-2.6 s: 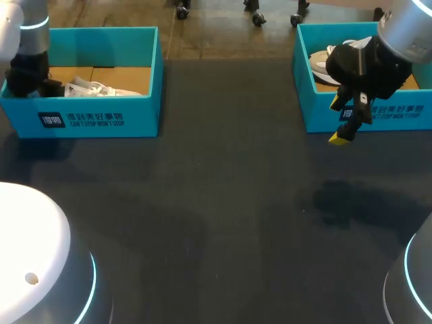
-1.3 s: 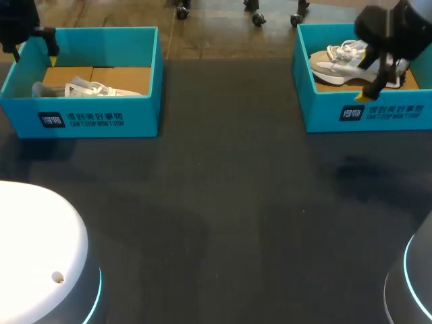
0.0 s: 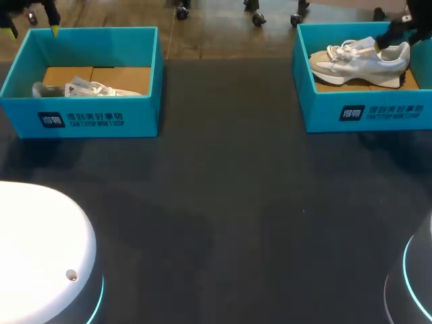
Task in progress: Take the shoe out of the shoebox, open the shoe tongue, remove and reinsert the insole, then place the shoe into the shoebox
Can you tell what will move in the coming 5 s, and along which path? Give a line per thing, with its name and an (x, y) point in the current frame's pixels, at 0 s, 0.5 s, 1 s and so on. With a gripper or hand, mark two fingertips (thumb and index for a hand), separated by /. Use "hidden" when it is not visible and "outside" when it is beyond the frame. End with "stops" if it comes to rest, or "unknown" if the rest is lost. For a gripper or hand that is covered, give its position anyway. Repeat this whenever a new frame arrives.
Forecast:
white and beige sneaker: (361, 63) (361, 63) (361, 63) (361, 63) (361, 63) (361, 63) (361, 63) (361, 64) (361, 65) (363, 57) (367, 51)
robot's left gripper: (54, 35)/(17, 37) (53, 34)/(16, 36) (41, 21)/(2, 26) (36, 20)/outside stops
robot's right gripper: (377, 50)/(408, 43) (379, 53)/(410, 43) (386, 48)/(420, 42) (395, 46)/(428, 41) (395, 46)/(418, 44) (397, 51)/(414, 49) (396, 63)/(412, 61) (397, 69)/(411, 67) (403, 70)/(408, 69) (408, 61)/(413, 60) (417, 47)/(423, 46)

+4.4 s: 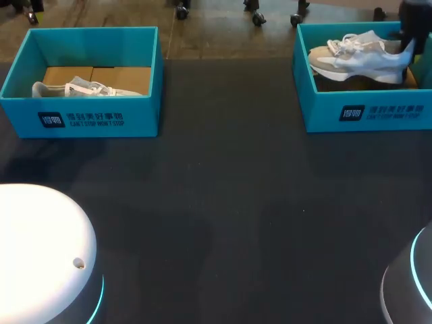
white and beige sneaker: (362, 58) (366, 52) (369, 45) (374, 35) (378, 26) (379, 18) (373, 18) (361, 26) (348, 38) (336, 51) (328, 61)
robot's right gripper: (406, 63)/(412, 63) (415, 49)/(421, 48) (422, 49)/(428, 47) (428, 39)/outside outside outside outside (422, 15)/(428, 13) (410, 30)/(417, 29) (400, 49)/(407, 48) (393, 62)/(400, 62)

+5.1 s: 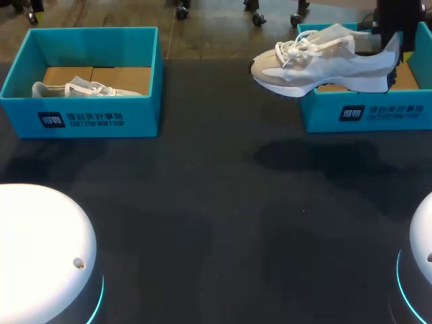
white and beige sneaker: (326, 63) (321, 70) (316, 76) (311, 83) (293, 115) (286, 128) (284, 131) (283, 138) (278, 149) (266, 170) (251, 188)
robot's right gripper: (394, 63)/(401, 62) (394, 63)/(401, 62) (394, 65)/(401, 64) (382, 81)/(389, 80) (365, 113)/(372, 112) (360, 128)/(368, 128) (360, 128)/(367, 127) (360, 131)/(367, 130) (345, 150)/(352, 150) (333, 174)/(339, 174) (315, 193)/(321, 193)

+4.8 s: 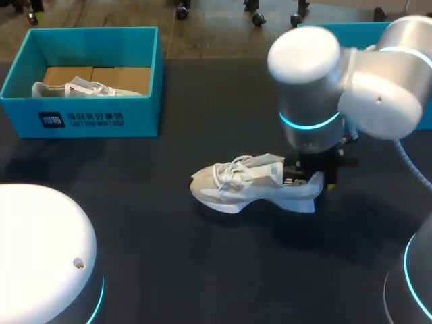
white and beige sneaker: (257, 184) (242, 193) (234, 200) stops
robot's right gripper: (321, 187)/(327, 187) (303, 194)/(309, 194) (296, 201)/(302, 201) (286, 201)/(305, 201) (272, 190)/(310, 185) (280, 179)/(313, 159) (289, 180)/(314, 151) (290, 181)/(315, 152) (295, 195)/(304, 159) (310, 199)/(311, 165) (307, 195)/(308, 160)

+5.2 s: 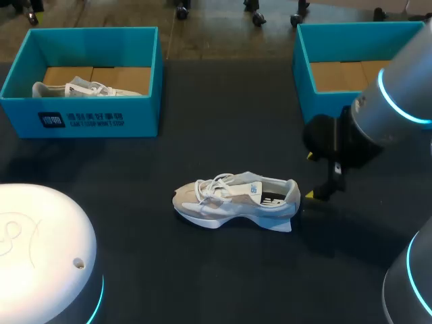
human hand: outside outside outside outside outside outside (396, 178)/(391, 181) (396, 178)/(391, 180) (393, 179)/(382, 179) (387, 179)/(378, 178) (376, 175)/(369, 175)
robot's right gripper: (310, 196)/(311, 161) (315, 208)/(314, 174) (316, 207)/(316, 173) (313, 217)/(316, 184) (311, 221)/(316, 190) (317, 224)/(322, 194) (319, 225)/(324, 195) (319, 224)/(324, 194) (313, 222)/(319, 192) (303, 222)/(311, 192) (294, 218)/(301, 188)

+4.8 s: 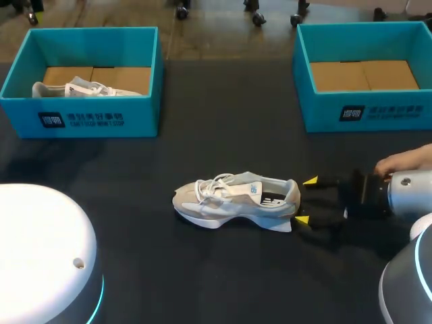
human hand: (381, 176)/(375, 176) (369, 174)/(362, 173) (358, 180)/(350, 179) (351, 182)/(342, 181) (346, 180)/(339, 180) (347, 175)/(340, 175) (348, 168)/(340, 169) outside outside outside outside
robot's left gripper: (36, 20)/outside (36, 20)/outside (36, 20)/outside (36, 20)/outside (36, 20)/outside (36, 20)/outside (36, 20)/outside (36, 20)/outside (36, 20)/outside (36, 20)/outside (64, 22)/(27, 37)
robot's right gripper: (298, 219)/(305, 189) (288, 218)/(294, 188) (279, 222)/(285, 192) (272, 225)/(278, 196) (268, 224)/(273, 197) (270, 223)/(273, 196) (276, 218)/(277, 191) (275, 214)/(274, 188) stops

